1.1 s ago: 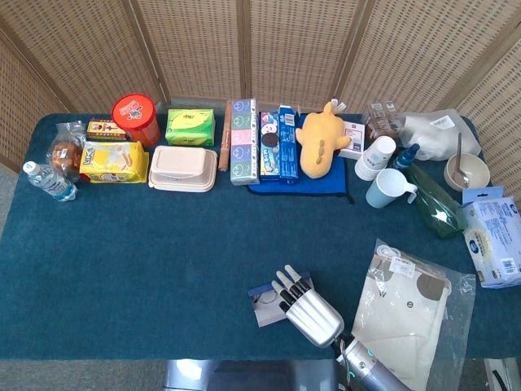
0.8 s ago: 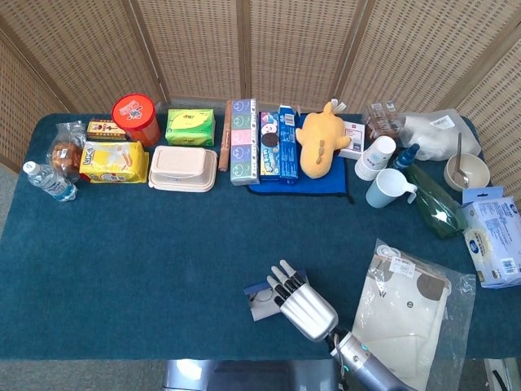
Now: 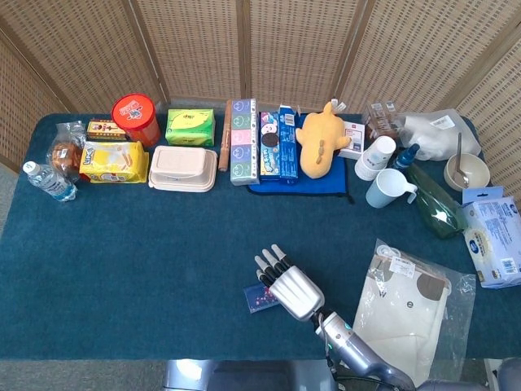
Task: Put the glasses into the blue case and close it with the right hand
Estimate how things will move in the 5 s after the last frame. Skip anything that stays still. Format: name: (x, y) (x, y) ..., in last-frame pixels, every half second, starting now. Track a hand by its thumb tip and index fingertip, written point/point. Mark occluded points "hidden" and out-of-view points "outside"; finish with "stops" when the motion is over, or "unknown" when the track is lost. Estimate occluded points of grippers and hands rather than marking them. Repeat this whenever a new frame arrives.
blue glasses case: (276, 291) (276, 288) (276, 288) (276, 288) (276, 288) (277, 284) (283, 265) (296, 240) stops
left robot hand: outside outside outside outside outside outside outside outside outside (10, 297)/(6, 257) (32, 296)/(31, 256)
right robot hand: (259, 273)/(256, 257) (257, 268)/(255, 253) (271, 283)/(257, 266) (275, 288)/(261, 274) (271, 296)/(255, 279) (273, 296)/(257, 277) (280, 275)/(265, 256) (296, 250)/(280, 224) (312, 247)/(291, 206) (357, 247)/(344, 212) (413, 280)/(408, 247)

